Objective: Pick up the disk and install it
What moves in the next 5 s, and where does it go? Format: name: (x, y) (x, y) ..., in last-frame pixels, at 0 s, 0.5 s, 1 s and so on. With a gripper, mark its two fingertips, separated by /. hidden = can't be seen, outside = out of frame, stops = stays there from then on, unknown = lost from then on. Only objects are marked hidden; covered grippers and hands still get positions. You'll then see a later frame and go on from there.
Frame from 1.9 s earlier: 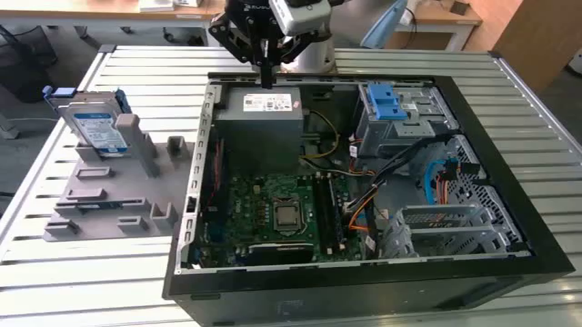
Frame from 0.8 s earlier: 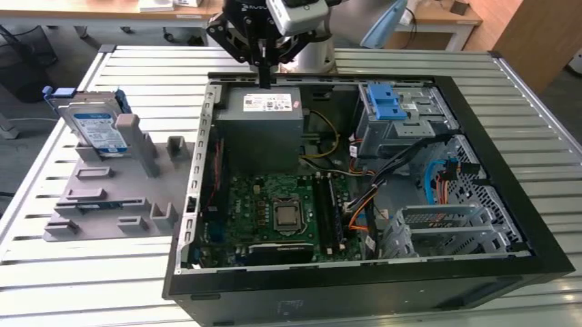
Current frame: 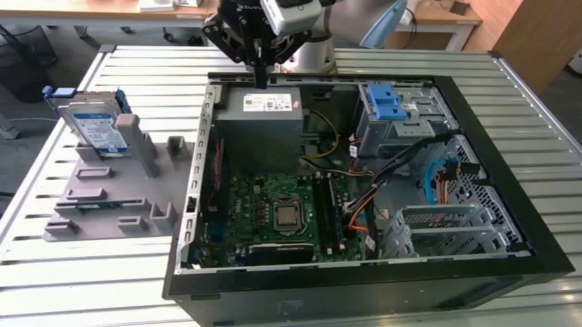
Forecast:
gripper: (263, 85)/(263, 85) (260, 86)/(260, 86) (259, 86)/(258, 86) (257, 86)/(257, 86) (255, 86)/(255, 86) (253, 86)/(253, 86) (252, 86)/(251, 86) (250, 86)/(249, 86) (248, 87)/(248, 87) stops

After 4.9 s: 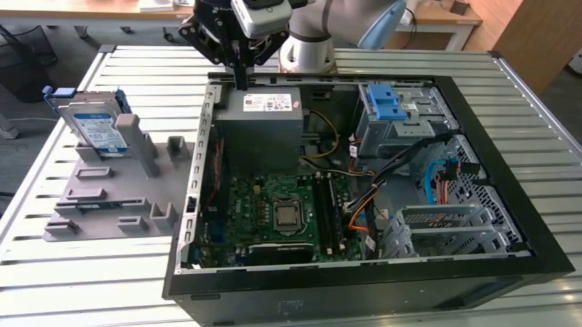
gripper: (245, 87)/(244, 87) (243, 87)/(242, 87) (241, 87)/(241, 87) (239, 87)/(239, 87) (237, 88)/(236, 88) (234, 88)/(234, 88) (231, 87)/(231, 87) (228, 86)/(227, 86) stops

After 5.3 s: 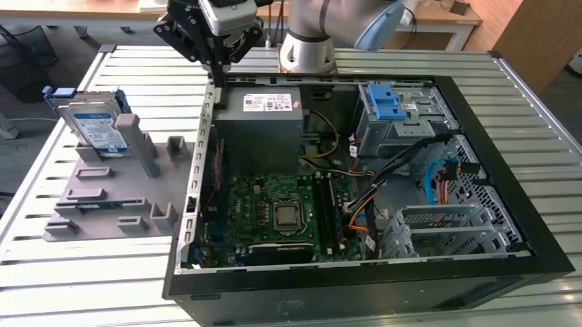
gripper: (223, 84)/(222, 84) (219, 84)/(218, 84) (215, 84)/(214, 84) (211, 83)/(211, 83) (208, 83)/(207, 83) (204, 83)/(204, 83) (201, 82)/(200, 82) (197, 82)/(197, 82) (195, 82)/(194, 82) (192, 82)/(191, 82) (189, 82)/(188, 82)

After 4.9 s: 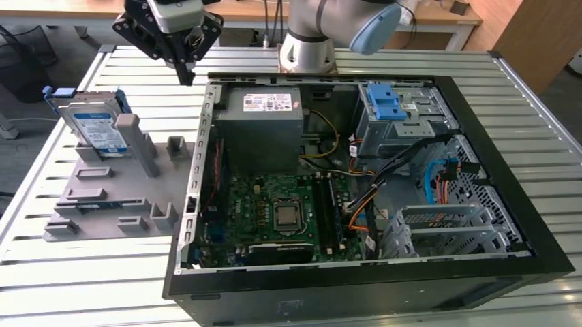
gripper: (189, 82)/(189, 82) (186, 82)/(186, 82) (183, 82)/(183, 82) (180, 82)/(180, 82) (178, 82)/(178, 82) (178, 82)/(177, 82) (177, 82)/(176, 82) (174, 82)/(174, 82) (171, 82)/(170, 82) (168, 82)/(167, 82) (165, 82)/(164, 81)

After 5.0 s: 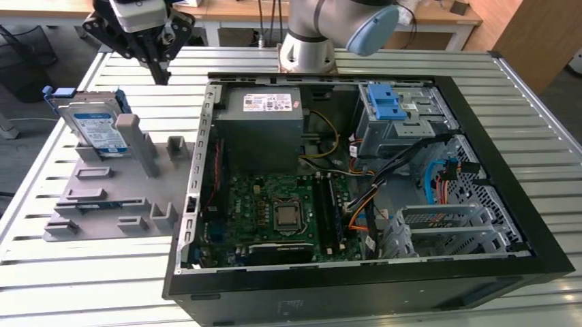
gripper: (165, 82)/(164, 81) (162, 81)/(162, 81) (159, 80)/(159, 80) (156, 78)/(155, 78) (152, 77)/(152, 77) (148, 76)/(148, 76) (145, 76)/(144, 76) (142, 77)/(142, 77) (139, 76)/(139, 76) (135, 74)/(134, 74) (131, 73)/(130, 73)

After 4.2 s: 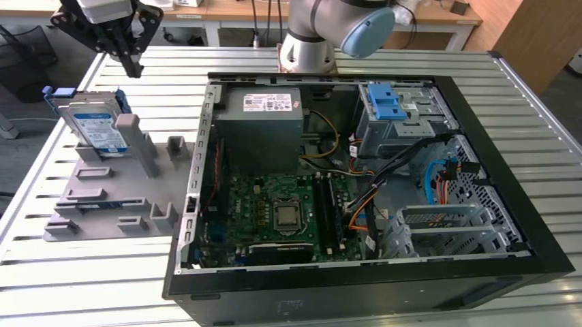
gripper: (137, 75)/(137, 75) (132, 73)/(132, 73) (131, 73)/(130, 73) (131, 73)/(130, 73) (129, 72)/(128, 72) (125, 72)/(125, 72) (121, 72)/(121, 72) (117, 72)/(117, 72) (114, 72)/(113, 72) stops

